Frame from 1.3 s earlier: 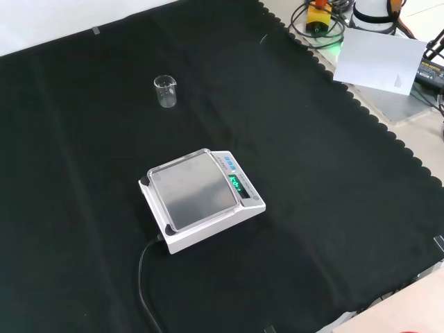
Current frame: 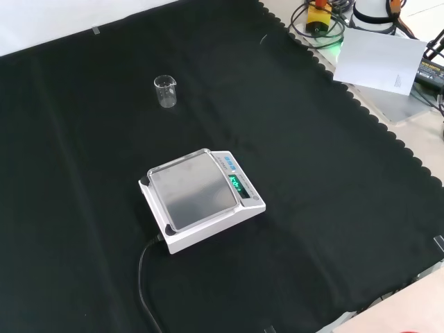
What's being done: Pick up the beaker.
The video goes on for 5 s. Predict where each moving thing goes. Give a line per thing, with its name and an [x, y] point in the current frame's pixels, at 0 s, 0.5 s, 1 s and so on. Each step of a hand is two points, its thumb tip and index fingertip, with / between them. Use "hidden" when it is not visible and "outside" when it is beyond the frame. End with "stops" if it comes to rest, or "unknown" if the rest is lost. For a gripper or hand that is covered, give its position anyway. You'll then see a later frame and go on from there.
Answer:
white robot hand: outside [221, 6]/[194, 0] [215, 31]/[189, 26] [206, 45]/[176, 39] [198, 55]/[163, 47] [190, 65]/[149, 55] [181, 71]/[139, 63] [177, 74]/[136, 68] [180, 80]/[138, 75] [184, 88]/[140, 84] [185, 92]/[144, 89]

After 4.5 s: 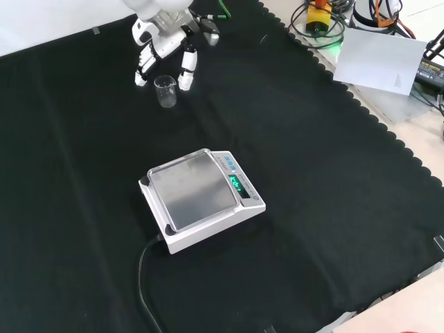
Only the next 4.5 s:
clear glass beaker: [166, 92] [166, 92] [167, 91] [168, 91] [168, 89] [168, 85] [167, 78] [167, 62] [168, 49] [169, 42]
white robot hand: [184, 88]/[140, 84] [185, 92]/[144, 89] [183, 91]/[150, 91] [181, 91]/[154, 93] [180, 90]/[154, 92] [180, 85]/[154, 89] [179, 77]/[153, 82] [180, 62]/[153, 67] [182, 49]/[153, 53] [183, 42]/[154, 46]

